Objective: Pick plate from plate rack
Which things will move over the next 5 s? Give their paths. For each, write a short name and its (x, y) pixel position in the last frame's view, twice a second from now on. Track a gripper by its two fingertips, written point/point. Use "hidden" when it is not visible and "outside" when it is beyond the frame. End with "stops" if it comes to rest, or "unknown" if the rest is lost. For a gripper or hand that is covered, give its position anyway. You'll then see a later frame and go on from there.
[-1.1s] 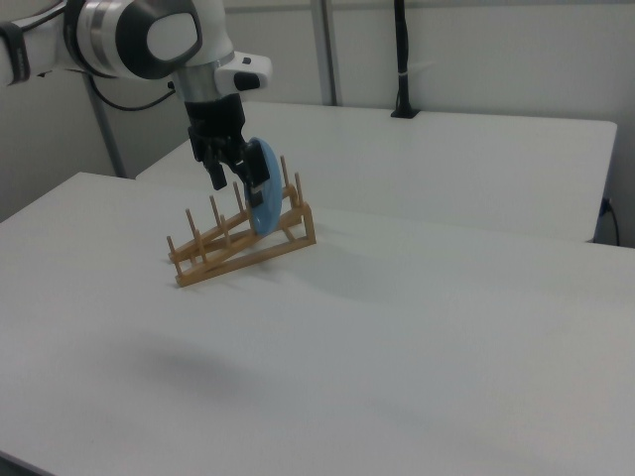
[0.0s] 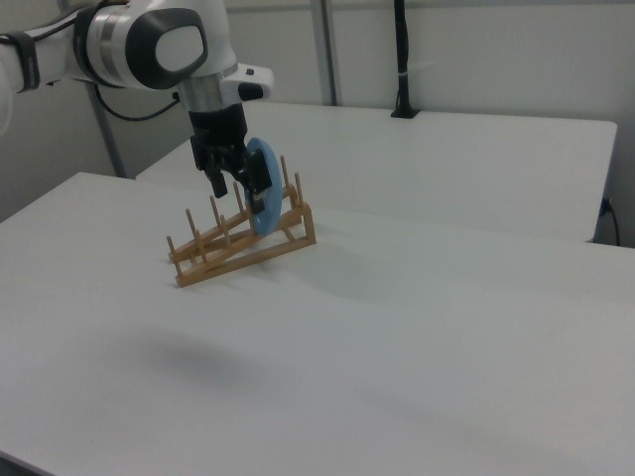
blue plate: (263, 186) (263, 186) (263, 186) (263, 186) (263, 186) (263, 186) (263, 186) (263, 186) (263, 186) (264, 166) (265, 146)
wooden plate rack: (245, 232) (245, 232) (245, 232) (245, 232) (245, 232) (245, 232) (245, 232) (245, 232) (245, 232) (248, 224) (251, 217)
gripper: (259, 212)/(225, 197) (259, 211)/(224, 197) (260, 214)/(224, 200) (270, 204)/(232, 193) (284, 142)/(244, 140) (282, 122)/(247, 132) (276, 130)/(251, 143) (278, 139)/(258, 152) (278, 152)/(270, 159) (275, 150)/(273, 152) (274, 136)/(272, 138)

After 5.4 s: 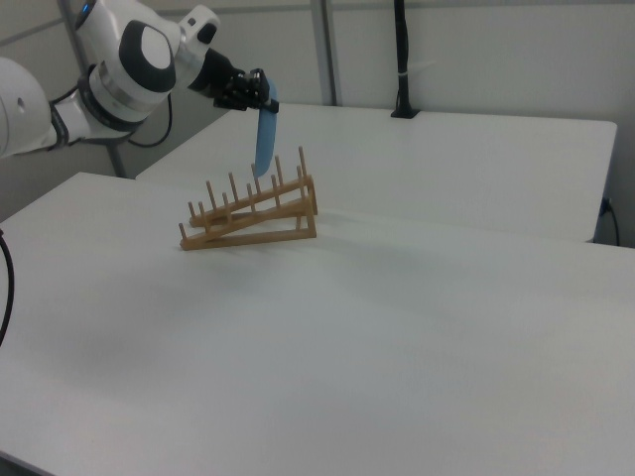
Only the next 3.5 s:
blue plate: (266, 129) (261, 174) (256, 220) (255, 262) (270, 288) (286, 313) (297, 330) (297, 330)
gripper: (277, 109)/(275, 110) (291, 111)/(289, 110) (272, 203)/(269, 201) (300, 277)/(297, 274) (331, 326)/(327, 324) (350, 346)/(330, 335) (363, 311)/(319, 289) (273, 225)/(230, 214)

